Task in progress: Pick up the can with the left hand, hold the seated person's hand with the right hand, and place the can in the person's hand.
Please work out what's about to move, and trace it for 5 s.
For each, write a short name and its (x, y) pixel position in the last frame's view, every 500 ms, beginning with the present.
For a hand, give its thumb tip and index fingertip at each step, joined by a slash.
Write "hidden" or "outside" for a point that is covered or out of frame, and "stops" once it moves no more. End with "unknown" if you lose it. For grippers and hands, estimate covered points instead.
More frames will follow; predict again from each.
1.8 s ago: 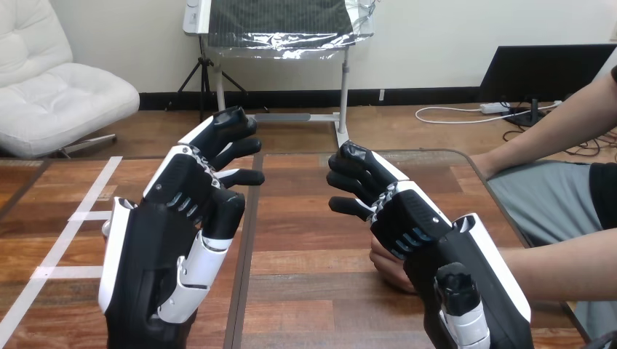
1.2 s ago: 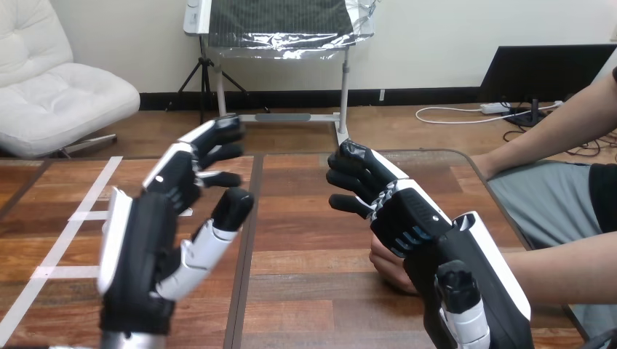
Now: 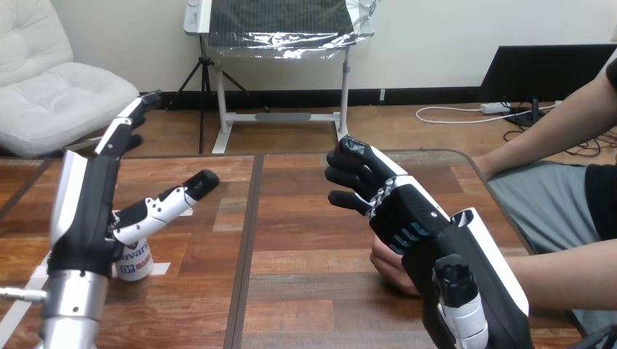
left robot hand: (214, 176)/(159, 95) (202, 175)/(144, 101) (186, 181)/(129, 114) (176, 192)/(119, 130) (169, 206)/(113, 150) (166, 221)/(111, 170) (165, 237)/(112, 189) (164, 247)/(111, 201) (163, 254)/(111, 209) (161, 257)/(116, 213) (161, 261)/(117, 215)

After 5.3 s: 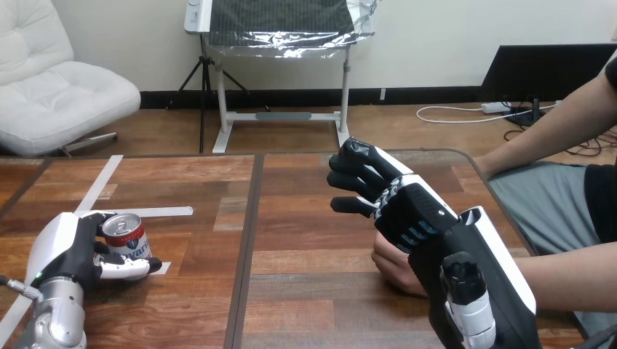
red and white beer can: (128, 247) (128, 247) (128, 247) (128, 247) (129, 247) (130, 248) (132, 248) (132, 248) (136, 245) (147, 238) (163, 233)
left robot hand: (160, 263)/(116, 216) (157, 264)/(115, 216) (155, 264)/(115, 216) (155, 263)/(115, 216) (156, 263)/(115, 217) (158, 263)/(116, 218) (161, 263)/(118, 219) (161, 263)/(118, 219) (165, 261)/(122, 216) (175, 255)/(133, 208) (190, 252)/(151, 202)
right robot hand: (458, 257)/(345, 144) (461, 257)/(346, 143) (462, 255)/(349, 142) (464, 254)/(350, 142) (464, 253)/(350, 142) (465, 253)/(350, 141) (465, 253)/(350, 142) (465, 253)/(350, 142) (454, 255)/(346, 144) (442, 255)/(344, 146) (420, 252)/(342, 156)

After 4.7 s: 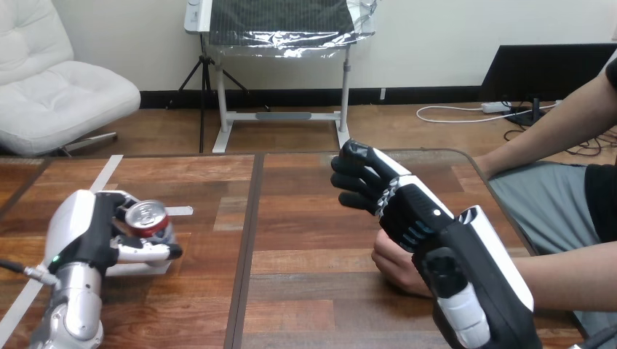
red and white beer can: (152, 233) (169, 233) (180, 234) (186, 233) (191, 218) (197, 203) (202, 196) stops
left robot hand: (180, 252)/(140, 203) (197, 252)/(158, 201) (208, 255)/(171, 201) (214, 256)/(176, 201) (221, 242)/(184, 184) (227, 229)/(191, 169) (232, 224)/(196, 161) stops
right robot hand: (436, 254)/(344, 147) (409, 252)/(341, 162) (393, 245)/(349, 171) (389, 238)/(368, 165) (399, 228)/(391, 147) (412, 223)/(411, 132) (428, 234)/(426, 137) (442, 260)/(434, 167) (449, 276)/(440, 194) (455, 289)/(444, 210) (460, 301)/(446, 221)

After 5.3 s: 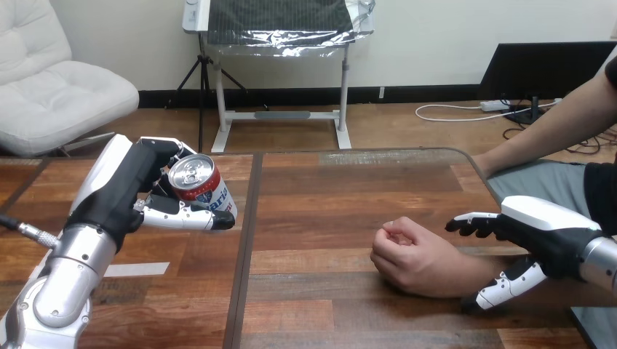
red and white beer can: (202, 191) (202, 191) (202, 190) (202, 190) (203, 189) (204, 188) (204, 188) (204, 188) (206, 189) (217, 196) (238, 205)
left robot hand: (233, 221)/(197, 156) (233, 221)/(197, 156) (233, 220)/(197, 155) (233, 219)/(197, 155) (234, 218)/(197, 154) (235, 218)/(199, 153) (235, 218)/(199, 153) (235, 218)/(199, 153) (237, 219)/(201, 154) (246, 226)/(212, 160) (267, 234)/(234, 169)
right robot hand: (464, 308)/(446, 228) (472, 317)/(444, 232) (481, 320)/(447, 237) (486, 325)/(453, 243) (489, 328)/(458, 248) (491, 329)/(463, 251) (493, 328)/(467, 253) (492, 325)/(469, 253) (487, 319)/(469, 252) (482, 314)/(469, 250) (478, 310)/(468, 248)
person's hand: (384, 226)/(389, 237) (384, 226)/(389, 237) (386, 226)/(390, 237) (386, 226)/(390, 237) (386, 226)/(390, 237) (385, 226)/(390, 237) (385, 226)/(390, 237) (384, 227)/(390, 237) (383, 226)/(389, 237) (382, 225)/(383, 235) (380, 219)/(359, 241)

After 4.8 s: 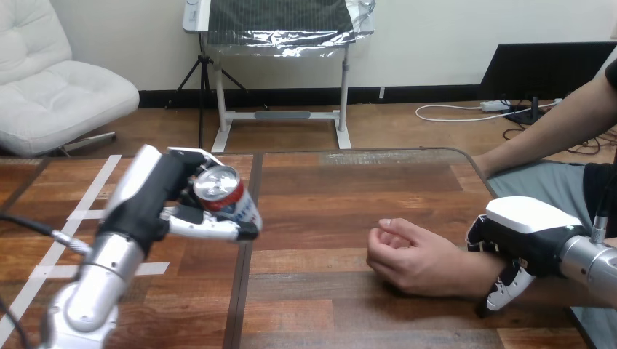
red and white beer can: (228, 202) (252, 207) (274, 208) (292, 209) (308, 208) (319, 202) (326, 195) (333, 187) (337, 184) stops
left robot hand: (257, 231)/(224, 167) (280, 236)/(250, 172) (299, 235)/(272, 173) (316, 236)/(289, 173) (331, 234)/(305, 172) (342, 226)/(315, 168) (348, 217)/(321, 161) (353, 209)/(326, 155) (358, 206)/(329, 153) (362, 206)/(331, 155) (365, 206)/(333, 157)
right robot hand: (480, 311)/(469, 250) (475, 307)/(465, 244) (467, 299)/(459, 237) (456, 292)/(447, 229) (445, 284)/(437, 222) (438, 277)/(430, 216) (436, 274)/(429, 213) (434, 271)/(428, 209) (435, 271)/(430, 209) (437, 272)/(432, 211) (440, 273)/(435, 212)
person's hand: (380, 224)/(376, 231) (380, 212)/(339, 252) (375, 201)/(322, 259) (363, 191)/(308, 255) (352, 181)/(297, 247) (346, 174)/(296, 234) (348, 170)/(303, 226) (349, 165)/(310, 217) (351, 163)/(314, 215) (353, 163)/(317, 216) (355, 163)/(320, 217)

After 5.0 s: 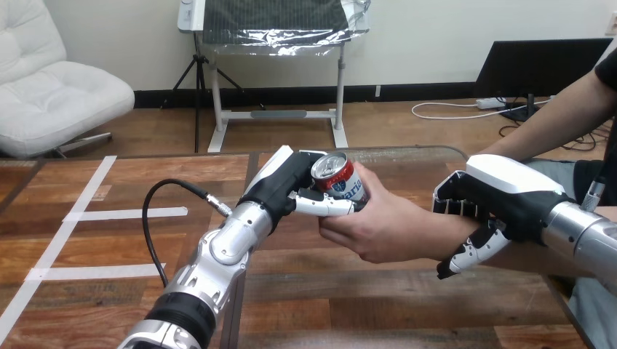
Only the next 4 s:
left robot hand: (365, 206)/(333, 157) (364, 201)/(326, 162) (378, 175)/(331, 164) (383, 168)/(335, 161) (382, 167)/(335, 160) (377, 166)/(334, 158) (357, 165)/(329, 150) (325, 165)/(302, 137) (293, 177)/(277, 140)
right robot hand: (440, 273)/(435, 212) (442, 267)/(437, 205) (430, 266)/(426, 203) (413, 262)/(414, 197) (405, 262)/(410, 195) (398, 255)/(404, 191) (399, 226)/(394, 175) (415, 197)/(397, 148) (431, 192)/(405, 134)
person's hand: (355, 163)/(320, 217) (354, 157)/(322, 215) (354, 155)/(319, 211) (362, 152)/(322, 207) (363, 152)/(322, 207) (364, 154)/(322, 207) (363, 157)/(323, 204) (364, 160)/(326, 198) (367, 161)/(329, 196)

